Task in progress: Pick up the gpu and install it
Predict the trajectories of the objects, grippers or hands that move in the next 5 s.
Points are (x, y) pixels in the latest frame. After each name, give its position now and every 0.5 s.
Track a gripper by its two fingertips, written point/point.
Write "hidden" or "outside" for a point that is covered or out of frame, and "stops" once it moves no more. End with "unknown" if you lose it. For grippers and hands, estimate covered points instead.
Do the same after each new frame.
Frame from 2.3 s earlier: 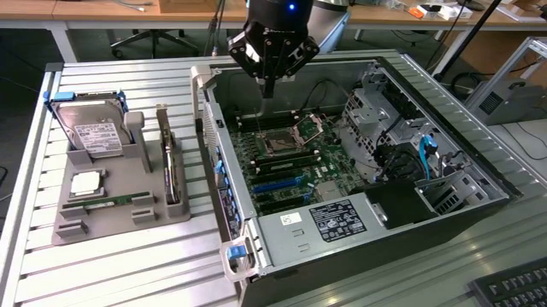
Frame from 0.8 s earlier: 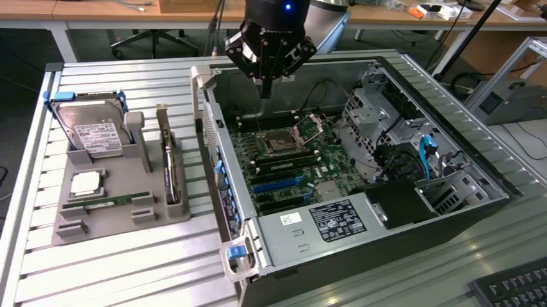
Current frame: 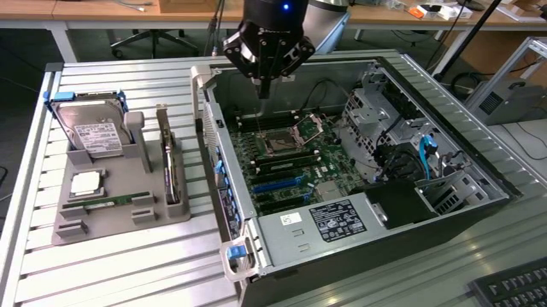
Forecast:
gripper: (262, 92)/(262, 92) (261, 93)/(261, 93) (260, 93)/(260, 93) (259, 93)/(259, 93) (256, 93)/(256, 93) (256, 93)/(256, 93) (254, 93)/(254, 93) (254, 93)/(253, 93) (252, 94)/(251, 94) stops

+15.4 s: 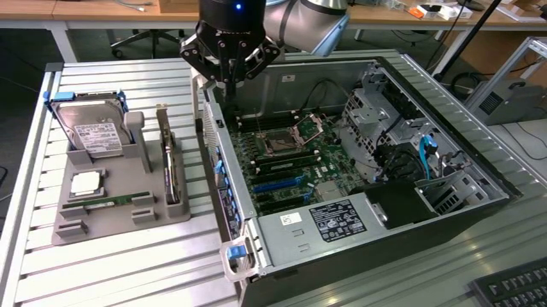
gripper: (229, 96)/(229, 96) (228, 96)/(228, 96) (227, 96)/(227, 96) (226, 96)/(226, 96) (226, 96)/(226, 96) (225, 96)/(225, 96) (225, 97)/(224, 97) (223, 97)/(223, 97) (219, 97)/(219, 97) (214, 98)/(214, 98) (213, 98)/(213, 98)

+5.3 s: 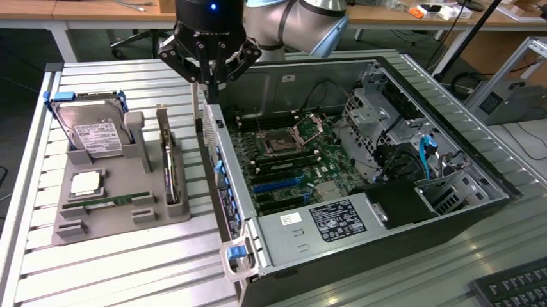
gripper: (212, 98)/(212, 98) (212, 98)/(212, 98) (210, 98)/(210, 98) (209, 98)/(209, 98) (208, 98)/(208, 98) (206, 99)/(206, 99) (204, 99)/(204, 99) (203, 99)/(203, 99) stops

